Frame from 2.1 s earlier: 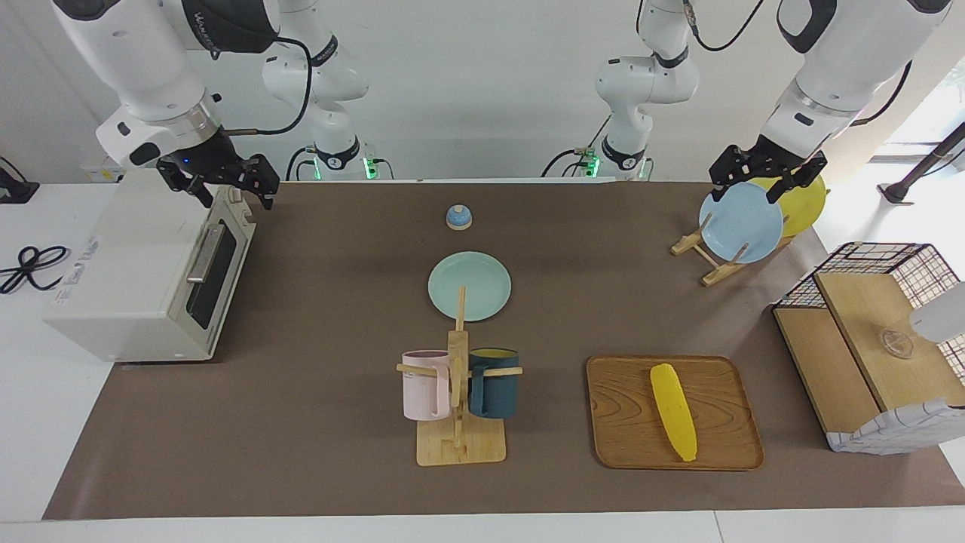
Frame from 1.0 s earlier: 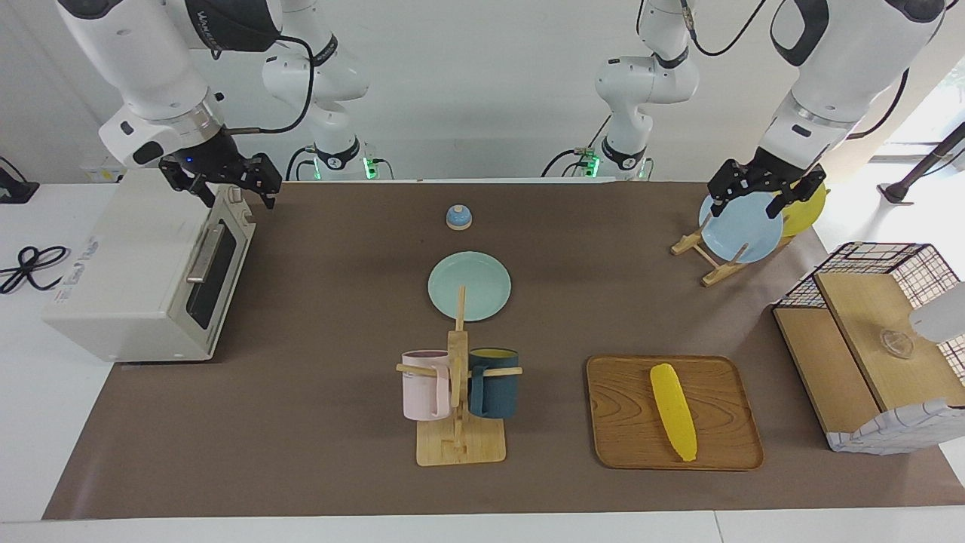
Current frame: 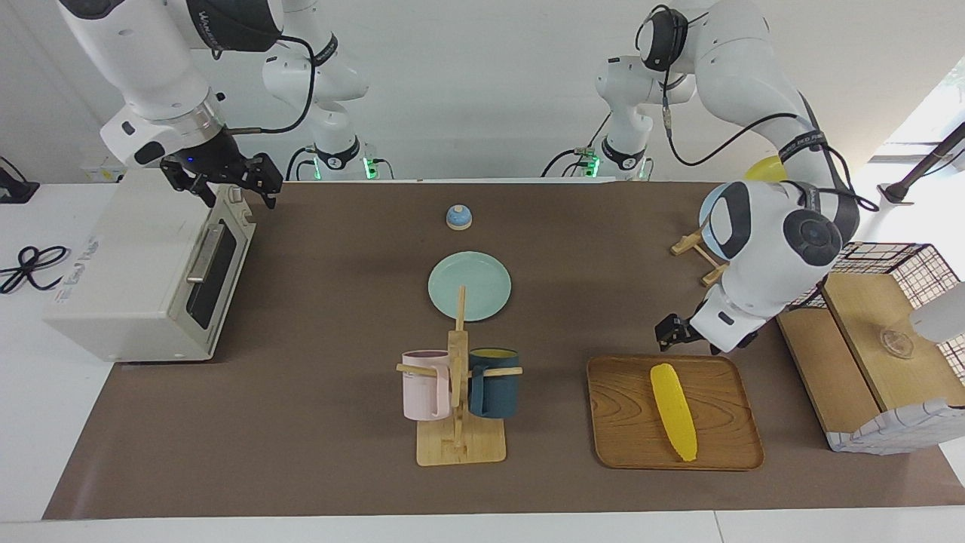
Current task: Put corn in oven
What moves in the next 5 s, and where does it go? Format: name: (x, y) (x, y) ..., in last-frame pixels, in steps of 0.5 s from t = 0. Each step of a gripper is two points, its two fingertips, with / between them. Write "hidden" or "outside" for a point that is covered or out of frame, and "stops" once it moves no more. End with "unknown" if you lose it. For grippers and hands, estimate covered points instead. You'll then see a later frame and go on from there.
yellow corn cob: (674, 410) (674, 410) (674, 410) (674, 410) (673, 409) (648, 364) (610, 312) (521, 280) (477, 277) (471, 280) (471, 282)
oven door with glass window: (213, 275) (213, 275) (213, 275) (213, 275) (213, 275) (213, 275) (213, 275) (213, 275) (214, 275) (225, 278) (239, 282)
robot's left gripper: (665, 352)/(712, 354) (656, 397)/(702, 399) (652, 403)/(697, 405) (652, 404)/(693, 406) (657, 404)/(682, 405) (648, 374)/(674, 374) (577, 295)/(602, 294) (492, 270)/(516, 270) (460, 274)/(482, 274) (455, 280)/(476, 280) (452, 280)/(483, 281)
robot's right gripper: (214, 203)/(269, 205) (214, 203)/(269, 205) (214, 203)/(269, 205) (214, 203)/(270, 205) (226, 221)/(260, 216) (237, 251)/(237, 251) (212, 253)/(213, 253) (213, 254)/(213, 254) (214, 254)/(214, 254) (242, 260)/(242, 260) (279, 276)/(280, 276)

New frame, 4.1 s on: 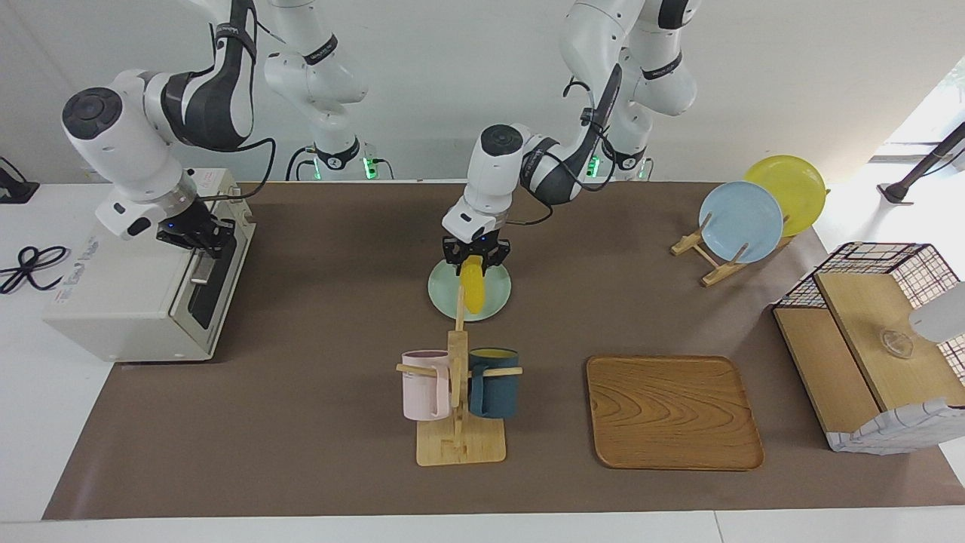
yellow corn cob: (472, 279) (471, 280) (470, 282) (470, 282) (470, 282) (470, 282) (470, 282) (470, 282) (459, 285) (440, 289) (347, 297)
light green plate: (469, 285) (469, 285) (469, 285) (469, 285) (469, 285) (469, 285) (469, 285) (469, 285) (460, 288) (444, 292) (359, 297)
oven door with glass window: (214, 275) (228, 279) (242, 283) (259, 294) stops
robot's left gripper: (457, 277)/(478, 277) (455, 280)/(476, 281) (450, 279)/(487, 280) (466, 276)/(506, 277) (545, 270)/(590, 267) (681, 241)/(728, 240) (721, 205)/(771, 203) (715, 200)/(765, 200) (711, 204)/(761, 203) (710, 217)/(760, 217) (717, 200)/(769, 200)
robot's right gripper: (217, 255)/(217, 255) (252, 263)/(252, 263) (285, 280)/(285, 280) (303, 295)/(303, 295) (337, 297)/(337, 297) (458, 267)/(459, 267) (519, 280)/(528, 279) (506, 284)/(519, 282) (505, 282)/(506, 281) (459, 288)/(460, 288) (344, 284)/(345, 284)

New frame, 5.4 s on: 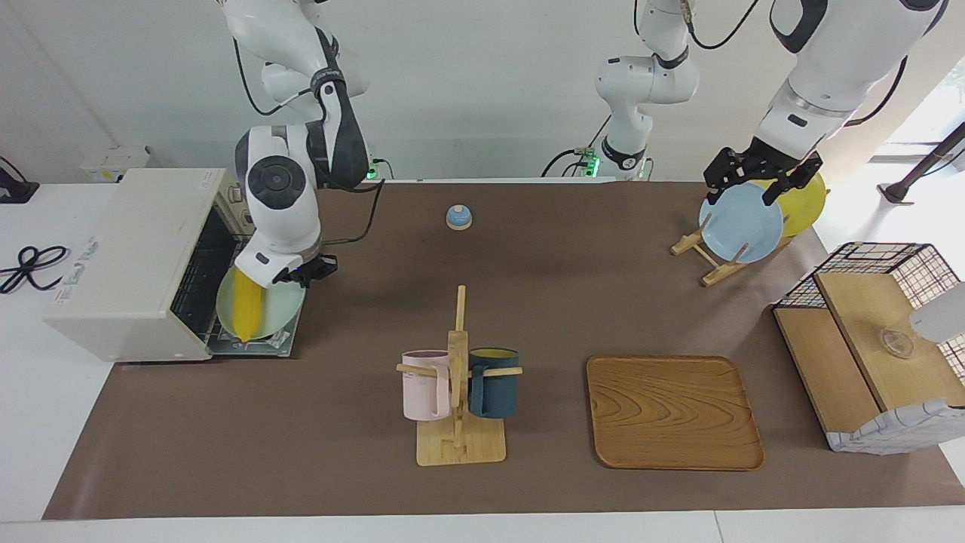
yellow corn cob: (247, 299) (215, 289) (197, 281) (212, 278) (214, 278) (219, 276) (222, 275) (225, 275) (209, 270) (199, 271) hidden
light green plate: (259, 299) (228, 289) (210, 281) (214, 280) (215, 279) (214, 279) (214, 279) (214, 279) (205, 276) (197, 277) hidden
oven door with glass window: (264, 297) (264, 297) (264, 297) (264, 297) (264, 297) (264, 297) (264, 297) (264, 297) (251, 287) (232, 280) (214, 275)
robot's right gripper: (295, 284)/(296, 284) (265, 268)/(266, 268) (253, 271)/(254, 271) (243, 271)/(258, 270) (250, 274)/(283, 270) (316, 295)/(316, 295) (316, 295)/(317, 295) (309, 296)/(309, 296) (297, 283)/(298, 283) (235, 255)/(236, 255) (216, 251)/(216, 251)

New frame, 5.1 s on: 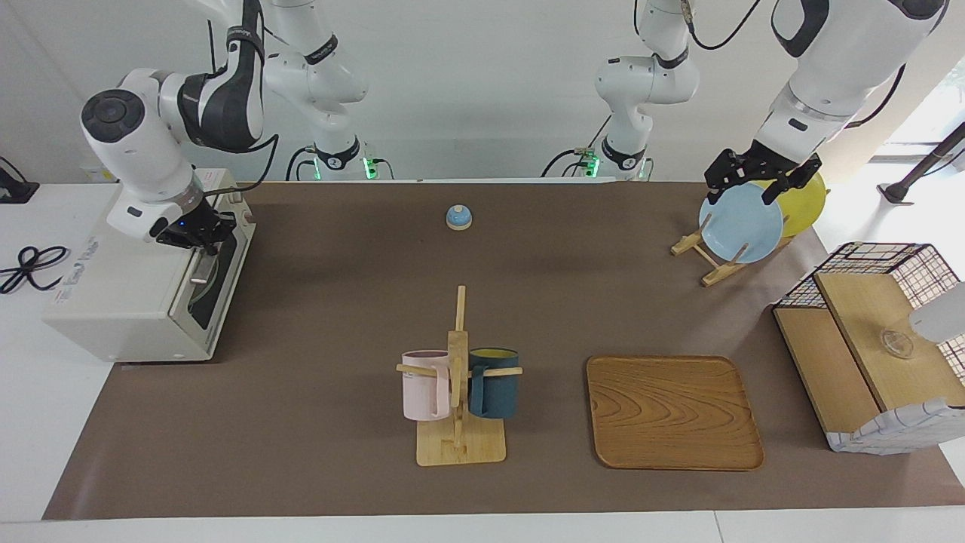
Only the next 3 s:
robot's right gripper: (212, 251)/(213, 251) (196, 235)/(216, 231) (177, 208)/(236, 200) (205, 216)/(262, 209) stops

